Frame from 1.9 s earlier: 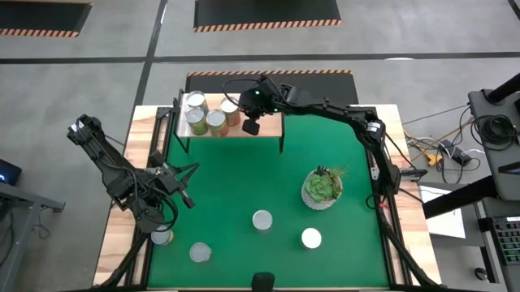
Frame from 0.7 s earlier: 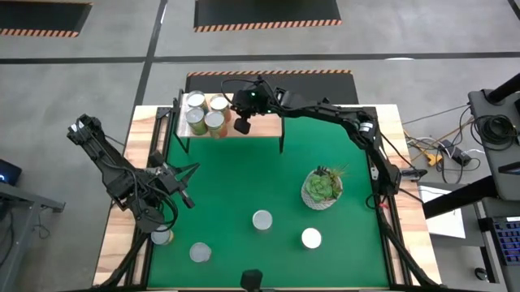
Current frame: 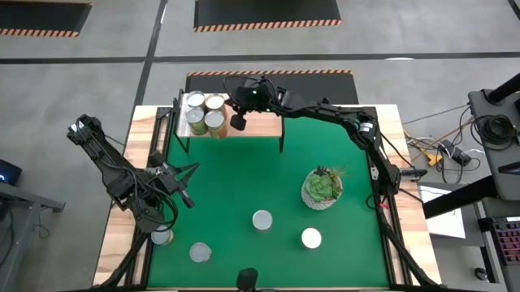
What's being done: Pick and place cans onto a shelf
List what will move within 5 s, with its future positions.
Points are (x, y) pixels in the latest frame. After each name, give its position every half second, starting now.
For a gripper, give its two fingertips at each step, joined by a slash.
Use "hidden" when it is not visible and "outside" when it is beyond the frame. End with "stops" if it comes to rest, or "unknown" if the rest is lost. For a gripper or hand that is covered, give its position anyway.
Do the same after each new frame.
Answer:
pale-labelled can: (262, 221) (262, 221) (262, 221) (262, 221) (262, 221) (262, 221) (262, 221) (261, 221) (257, 214) (251, 197) (244, 179)
robot's right gripper: (225, 101)/(225, 101) (228, 112)/(228, 112) (218, 140)/(218, 140) (218, 128)/(218, 128) (217, 126)/(217, 126) (229, 163)/(229, 163) (260, 217)/(259, 212) (273, 228)/(269, 208) (262, 230)/(259, 210) (262, 227)/(259, 211) (251, 198)/(246, 180)

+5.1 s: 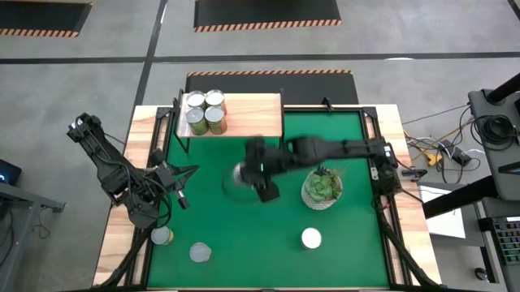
pale-labelled can: (243, 175) (246, 153) (248, 131) (250, 122) (250, 122) (248, 121) (243, 119) (239, 118) (237, 119) stops
robot's right gripper: (248, 182)/(243, 163) (251, 126)/(250, 109) (250, 125)/(250, 107) (251, 124)/(250, 106) (258, 135)/(258, 129) (261, 116)/(261, 116) (254, 111)/(254, 110) (248, 110)/(248, 110) (245, 115)/(245, 115) (242, 107)/(242, 106) (230, 143)/(230, 143)

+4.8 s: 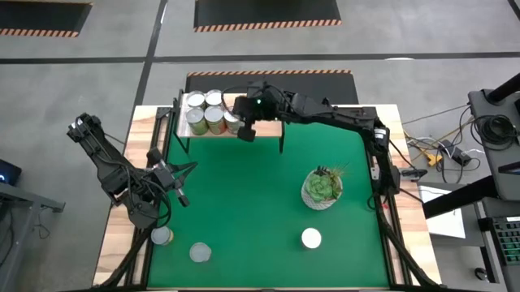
green-labelled can: (311, 238) (311, 238) (311, 238) hidden (311, 238) (311, 238) (306, 240) (300, 241) (290, 239) (279, 238) (260, 214)
robot's left gripper: (197, 163)/(197, 163) (213, 201)/(213, 201) (219, 209)/(219, 209) (221, 201)/(221, 201) (220, 193)/(220, 193) (220, 190)/(220, 190) (221, 190)/(221, 190) (221, 190)/(221, 190) (221, 190)/(221, 190) (221, 190)/(221, 190) (220, 185)/(220, 185)
robot's right gripper: (232, 113)/(232, 113) (243, 203)/(243, 203) (288, 224)/(288, 224) (306, 232)/(306, 228) (317, 246)/(316, 229) (327, 254)/(326, 235) (319, 255)/(318, 237) (304, 256)/(302, 237) (295, 256)/(293, 238) (284, 252)/(283, 235) (263, 226)/(265, 209)

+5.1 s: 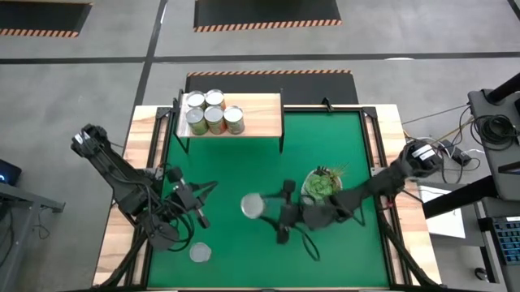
green-labelled can: (255, 206) (253, 135) (261, 101) (260, 101) (259, 101) (258, 101) (258, 101) (257, 102) (250, 103) (243, 105) (239, 106)
robot's left gripper: (217, 181)/(217, 181) (204, 169)/(204, 169) (203, 167)/(203, 167) (203, 167)/(203, 167) (203, 167)/(203, 167) (201, 165)/(201, 165) (198, 162)/(198, 162) stops
robot's right gripper: (257, 215)/(260, 198) (253, 142)/(261, 128) (258, 104)/(267, 95) (254, 105)/(264, 96) (262, 104)/(273, 94) (262, 85)/(262, 85) (264, 88)/(264, 88) (257, 94)/(257, 94) (241, 99)/(241, 99) (236, 97)/(236, 97) (242, 92)/(242, 92)

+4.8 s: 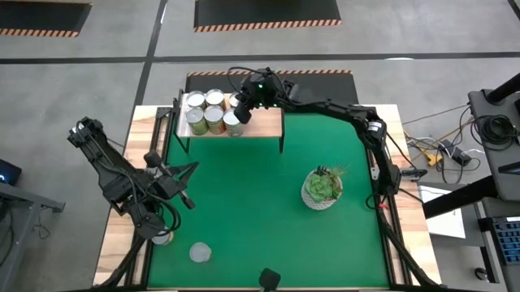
robot's left gripper: (198, 162)/(198, 162) (198, 162)/(198, 162) (198, 162)/(198, 162) (198, 162)/(198, 162) (199, 163)/(199, 163) (199, 163)/(199, 163) (199, 163)/(199, 163) (199, 163)/(199, 163) (207, 184)/(207, 184) (210, 217)/(210, 217) (200, 246)/(200, 246)
robot's right gripper: (236, 96)/(236, 96) (251, 95)/(251, 95) (246, 98)/(246, 98) (243, 96)/(243, 96) (244, 122)/(244, 122) (237, 141)/(237, 141) (236, 127)/(236, 127) (235, 127)/(235, 127) (245, 174)/(245, 174) (265, 187)/(265, 187) (280, 178)/(280, 178)

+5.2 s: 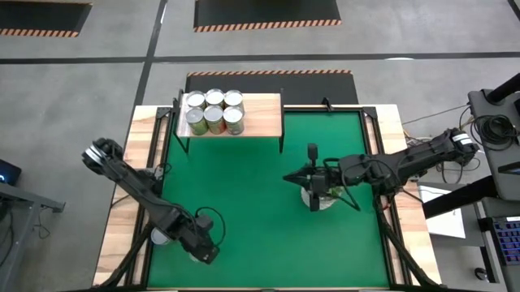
silver-topped can: (201, 252) hidden hidden hidden hidden hidden (249, 161) hidden hidden hidden hidden
robot's left gripper: (201, 252)/(203, 252) (192, 251)/(202, 257) (187, 251)/(205, 263) (190, 245)/(207, 257) (191, 248)/(204, 259) (208, 219)/(218, 233) (239, 154)/(246, 170) (267, 121)/(271, 139) (260, 108)/(264, 124) stops

